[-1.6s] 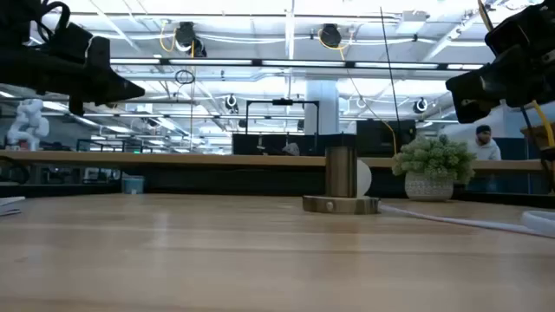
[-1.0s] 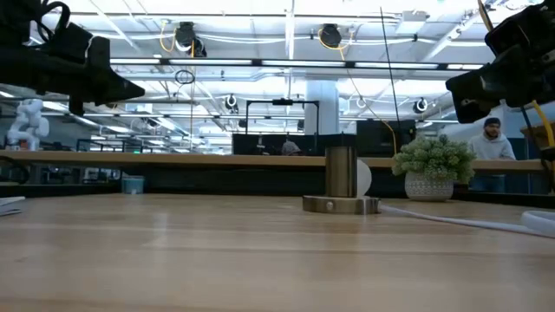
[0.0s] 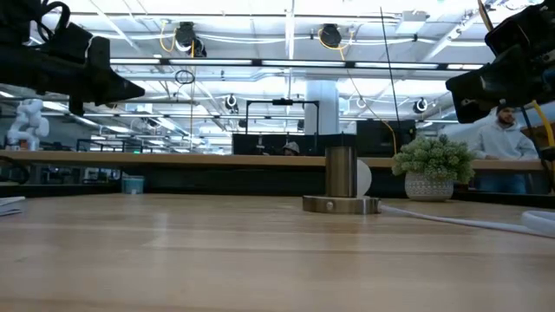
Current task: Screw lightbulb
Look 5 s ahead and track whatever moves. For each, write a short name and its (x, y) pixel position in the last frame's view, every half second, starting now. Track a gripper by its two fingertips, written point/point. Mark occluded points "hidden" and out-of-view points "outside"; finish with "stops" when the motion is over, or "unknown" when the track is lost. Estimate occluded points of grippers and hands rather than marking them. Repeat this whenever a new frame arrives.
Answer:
robot's right gripper: (449, 84)/(449, 84) (448, 84)/(448, 84) (448, 84)/(448, 84) (448, 83)/(448, 83) (448, 81)/(448, 81) (429, 95)/(429, 95) (399, 99)/(399, 99) (352, 98)/(352, 98) (362, 146)/(362, 146) (358, 167)/(358, 167) (370, 149)/(370, 149)

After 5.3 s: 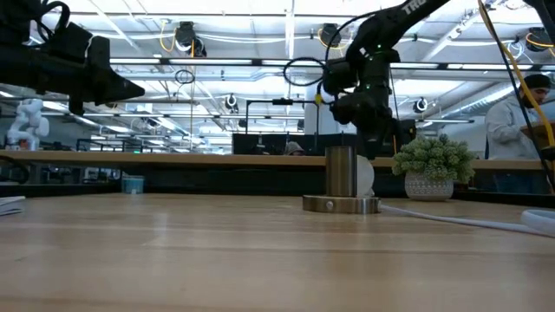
white light bulb: (354, 177) (346, 179) (341, 179) (336, 179) (334, 179) (330, 179) (325, 179) (322, 120) (329, 91) (340, 73) (346, 62)
robot's left gripper: (144, 91)/(144, 91) (144, 91)/(144, 91) (144, 91)/(144, 91) (144, 91)/(144, 91) (144, 91)/(144, 91) (144, 91)/(144, 91) (144, 91)/(144, 91) (144, 91)/(144, 91) (144, 91)/(144, 91) (145, 90)/(145, 90) (150, 74)/(150, 74)
robot's right gripper: (371, 160)/(371, 160) (357, 143)/(357, 143) (386, 140)/(386, 140) (367, 140)/(366, 141) (351, 182)/(349, 174) (329, 188)/(331, 182) (325, 205)/(326, 202) (319, 146)/(319, 146) (353, 44)/(352, 52) (338, 92)/(341, 101) (337, 81)/(338, 94)

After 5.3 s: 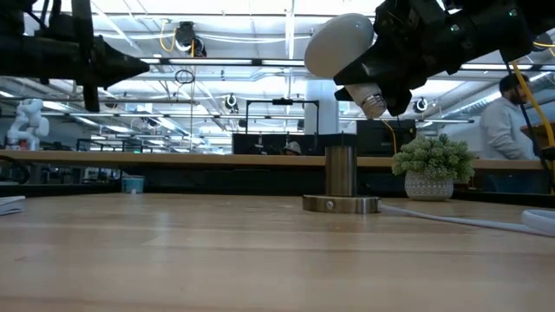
white light bulb: (346, 62) (343, 57) (339, 49) (339, 48) (341, 52) (345, 59) (348, 65) (351, 68) (349, 79) (343, 92) (341, 96)
robot's left gripper: (149, 66)/(149, 66) (159, 25)/(159, 25) (208, 89)/(208, 89) (239, 66)/(237, 54) (247, 86)/(246, 72) (314, 85)/(317, 71) (335, 81)/(340, 67) (334, 80)/(339, 66) (333, 93)/(337, 83) (326, 106)/(330, 99) (317, 103)/(321, 96)
robot's right gripper: (337, 80)/(337, 93) (334, 74)/(334, 87) (329, 64)/(329, 78) (329, 64)/(329, 78) (327, 66)/(328, 80) (325, 73)/(326, 85) (329, 82)/(330, 95) (337, 98)/(337, 109) (350, 111)/(348, 120) (333, 122)/(334, 127) (331, 130)/(332, 133)

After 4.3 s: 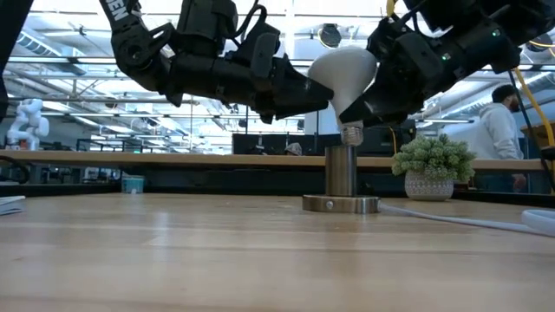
white light bulb: (344, 91) (342, 95) (340, 98) (338, 101) (337, 101) (337, 101) (337, 101) (337, 102) (337, 104) stops
robot's left gripper: (327, 103)/(332, 95) (322, 111)/(326, 105) (316, 106)/(319, 100) stops
robot's right gripper: (342, 118)/(341, 125) (331, 130)/(332, 133) (331, 130)/(332, 133) (331, 130)/(332, 133) (331, 130)/(332, 133) (331, 130)/(332, 133) (331, 130)/(332, 133) (329, 125)/(330, 129) stops

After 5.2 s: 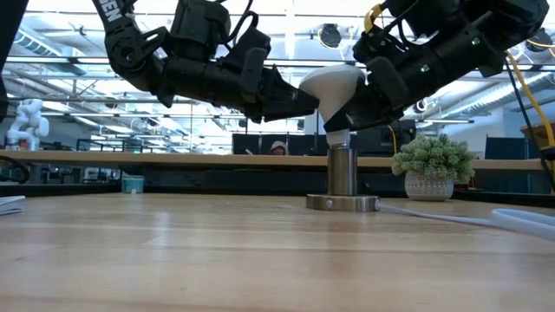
robot's left gripper: (314, 109)/(318, 104) (313, 112)/(317, 107) (314, 112)/(318, 106) (313, 115)/(317, 109) (311, 124)/(314, 118) (309, 130)/(309, 130) (308, 132)/(308, 132) (320, 126)/(320, 126) (329, 131)/(329, 131) (328, 134)/(328, 134) (325, 137)/(325, 137)
robot's right gripper: (327, 127)/(330, 130) (337, 120)/(340, 124) (346, 116)/(346, 121) (355, 125)/(354, 130) (368, 127)/(368, 128) (376, 147)/(376, 147) (378, 134)/(378, 134) (360, 128)/(360, 128) (350, 135)/(350, 135) (349, 130)/(349, 130) (359, 128)/(359, 128)

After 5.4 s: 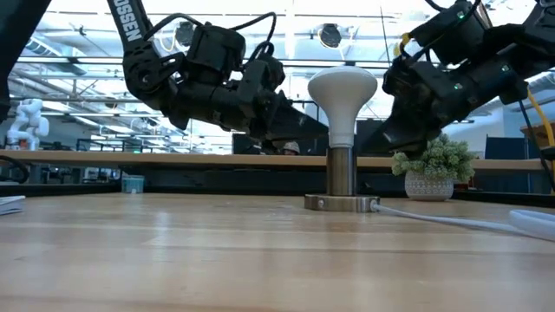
white light bulb: (343, 108) (342, 108) (342, 108) (342, 110) (340, 110) (341, 109) (344, 109) (346, 108) (341, 104) (335, 99) (335, 99)
robot's left gripper: (327, 131)/(327, 131) (327, 132)/(327, 132) (327, 128)/(327, 128) (323, 141)/(323, 141) (326, 133)/(326, 133) (322, 143)/(322, 143) (327, 127)/(327, 127) (323, 141)/(323, 141) (321, 145)/(321, 145) (315, 160)/(315, 160) (300, 161)/(300, 161)
robot's right gripper: (362, 148)/(362, 148) (357, 131)/(357, 131) (359, 139)/(359, 139) (363, 121)/(363, 121) (354, 132)/(354, 132) (364, 129)/(364, 129) (352, 126)/(352, 126) (370, 138)/(370, 138) (365, 124)/(365, 124) (395, 164)/(395, 164) (408, 159)/(408, 159)

